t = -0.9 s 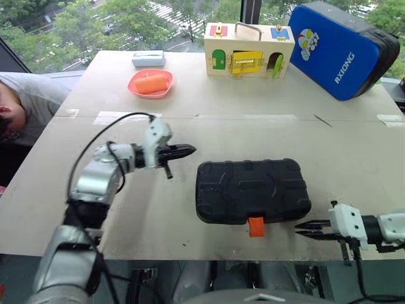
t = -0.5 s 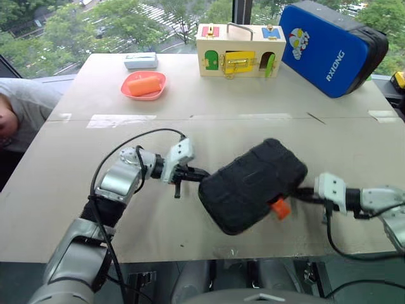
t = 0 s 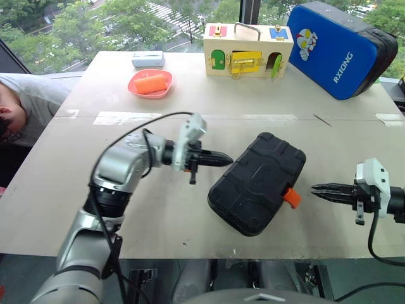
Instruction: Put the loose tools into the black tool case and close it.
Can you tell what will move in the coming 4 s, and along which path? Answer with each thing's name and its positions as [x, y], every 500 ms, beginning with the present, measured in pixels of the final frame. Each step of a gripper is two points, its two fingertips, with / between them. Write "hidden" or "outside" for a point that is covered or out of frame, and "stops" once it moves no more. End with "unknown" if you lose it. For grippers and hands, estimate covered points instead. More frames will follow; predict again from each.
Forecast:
left gripper: [232, 160]/[232, 162] [241, 168]/[240, 171] [247, 172]/[247, 176] [249, 173]/[248, 176] [254, 172]/[253, 176] [255, 169]/[253, 172] [232, 165]/[233, 173] [193, 160]/[198, 177] [156, 154]/[163, 173]
right gripper: [311, 187]/[311, 192] [301, 191]/[301, 195] [289, 188]/[289, 192] [299, 196]/[299, 200] [295, 206]/[294, 210] [289, 196]/[289, 201] [304, 188]/[303, 202] [329, 181]/[328, 209] [355, 172]/[356, 206]

